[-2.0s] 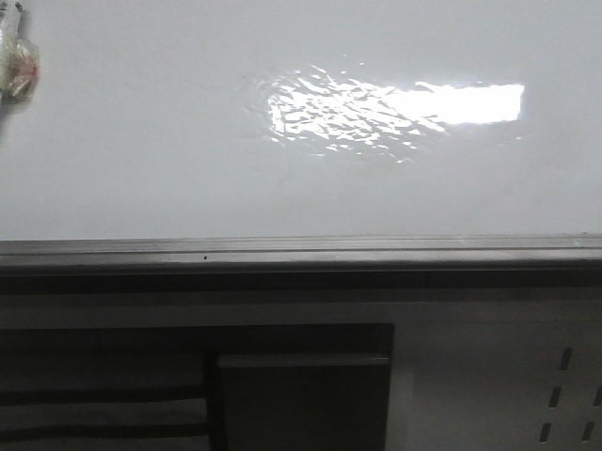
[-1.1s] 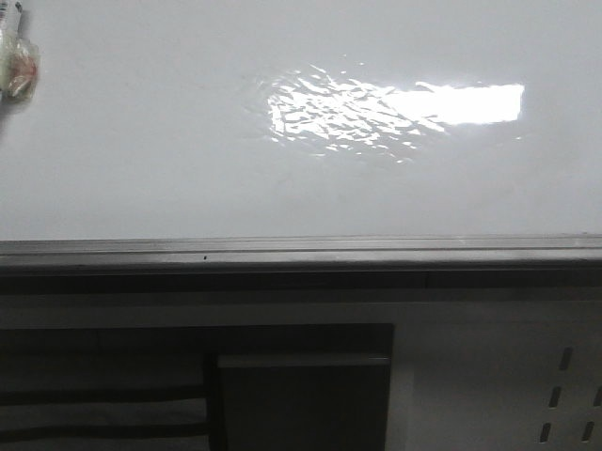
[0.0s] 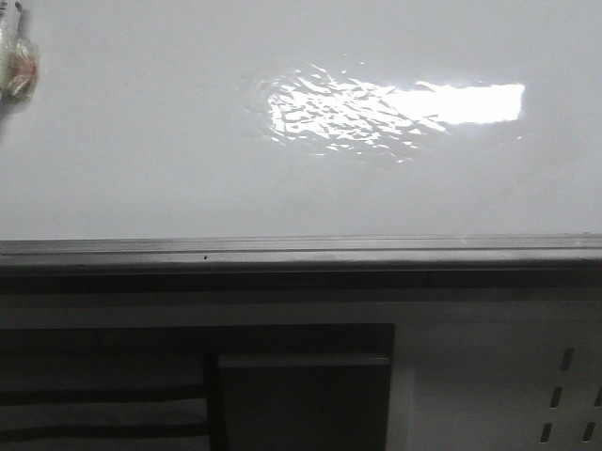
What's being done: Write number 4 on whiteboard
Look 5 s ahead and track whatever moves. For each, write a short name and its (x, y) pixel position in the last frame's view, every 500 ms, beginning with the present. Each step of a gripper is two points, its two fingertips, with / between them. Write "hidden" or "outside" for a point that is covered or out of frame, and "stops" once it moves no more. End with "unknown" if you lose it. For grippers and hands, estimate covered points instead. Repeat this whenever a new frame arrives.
black marker with taped red magnet: (11, 58) (11, 58) (11, 58) (11, 58) (11, 58) (11, 58) (11, 58) (11, 58) (14, 57) (34, 44) (59, 28)
robot's left gripper: outside outside outside outside outside outside outside outside/(37, 41) (3, 58)/(48, 62) (20, 61)/(36, 62) (24, 38)/(36, 40)

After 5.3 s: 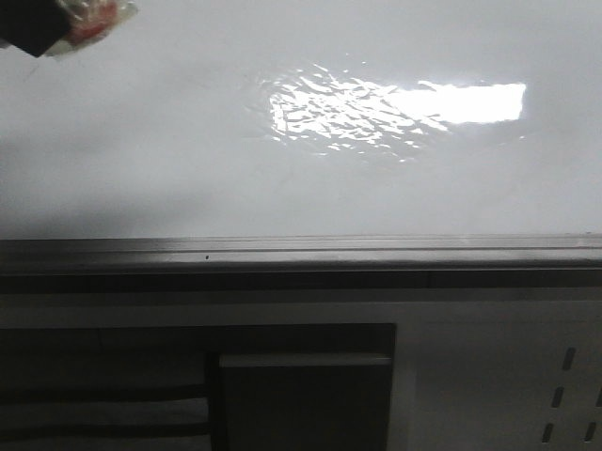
black marker with taped red magnet: (73, 19) (180, 13) (245, 9) (290, 14) (398, 26) (506, 38) (529, 18) (372, 19) (387, 95) (371, 104) (344, 46)
robot's right gripper: outside outside outside outside outside outside outside outside (340, 109)/(354, 109) (384, 47)/(397, 50) (385, 100)/(396, 100)

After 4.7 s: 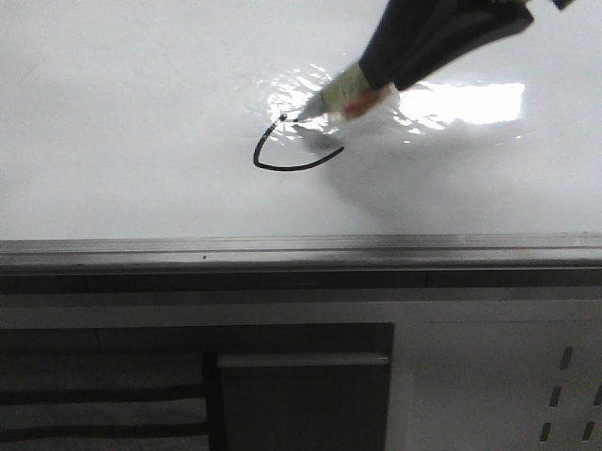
black marker with taped red magnet: (356, 90) (337, 16) (323, 8) (318, 8) (316, 8) (314, 8) (52, 3) hidden hidden hidden hidden
robot's right gripper: (379, 69)/(392, 70) outside outside outside outside outside outside stops

